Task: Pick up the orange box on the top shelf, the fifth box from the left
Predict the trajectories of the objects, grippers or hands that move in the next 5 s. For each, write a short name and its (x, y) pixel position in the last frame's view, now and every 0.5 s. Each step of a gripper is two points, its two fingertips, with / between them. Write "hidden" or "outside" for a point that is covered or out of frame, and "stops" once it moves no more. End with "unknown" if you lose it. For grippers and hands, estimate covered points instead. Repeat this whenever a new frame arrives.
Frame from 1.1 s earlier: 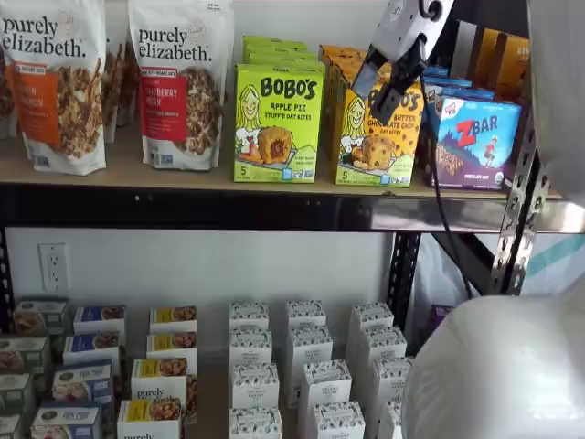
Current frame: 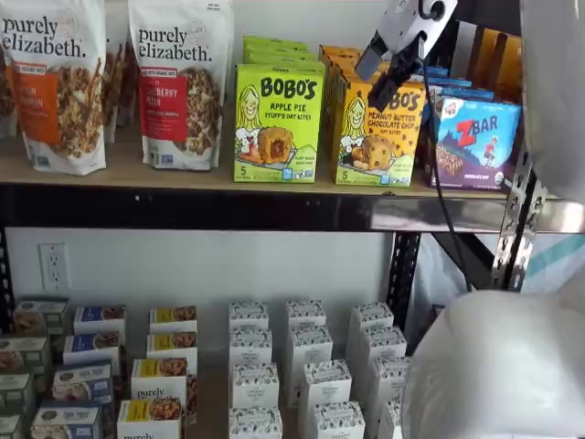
robot gripper: (361, 77)/(376, 109) (368, 56)/(378, 88) (371, 54)/(377, 90) (375, 68)/(384, 103) (373, 78)/(384, 115) (378, 85)/(388, 125) (379, 89)/(389, 129) (376, 88)/(386, 128) (377, 84)/(389, 123) stops

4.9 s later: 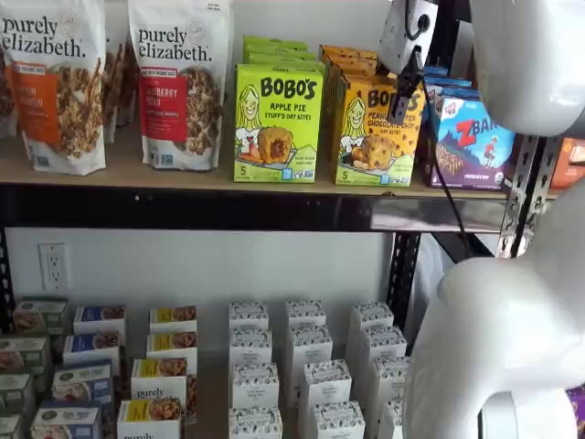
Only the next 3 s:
robot gripper: (381, 84)/(394, 123) (381, 85)/(394, 123) (380, 88)/(392, 125) (380, 92)/(390, 125) (381, 96)/(389, 125) (382, 102)/(388, 125) (382, 108)/(386, 124)

